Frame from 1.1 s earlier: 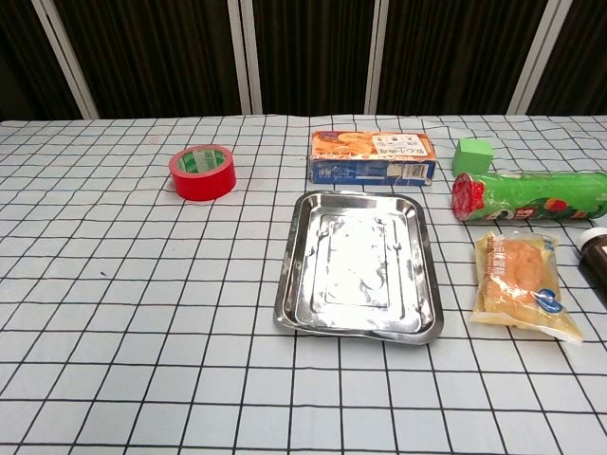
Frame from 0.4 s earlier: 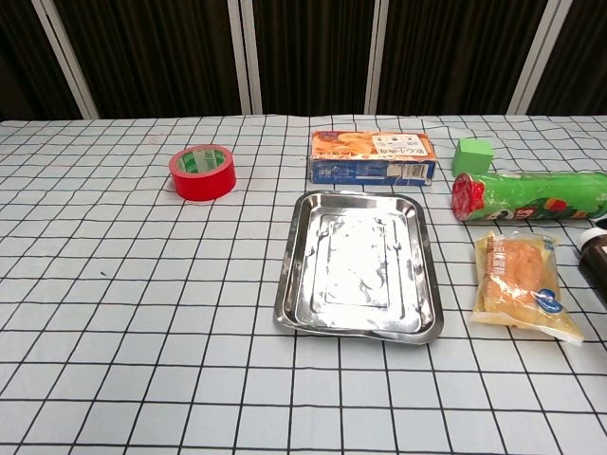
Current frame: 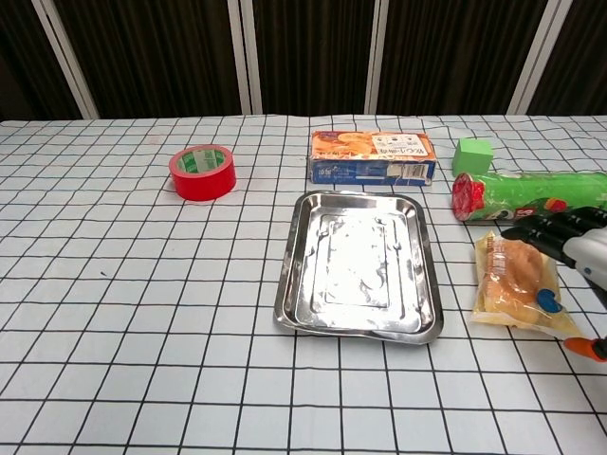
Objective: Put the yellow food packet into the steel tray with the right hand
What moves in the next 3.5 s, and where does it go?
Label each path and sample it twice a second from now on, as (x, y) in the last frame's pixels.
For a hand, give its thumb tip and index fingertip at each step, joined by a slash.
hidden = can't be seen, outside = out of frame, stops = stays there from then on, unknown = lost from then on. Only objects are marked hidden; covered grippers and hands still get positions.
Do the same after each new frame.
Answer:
yellow food packet: (520, 284) (517, 279) (525, 293) (493, 276) (351, 255) (330, 258) stops
right robot hand: (564, 343)/(501, 234) (540, 337)/(482, 241) (528, 334)/(493, 272) (500, 314)/(461, 257) (370, 285)/(331, 230) (367, 285)/(306, 204) (481, 255)/(421, 164) (605, 223)/(561, 135)

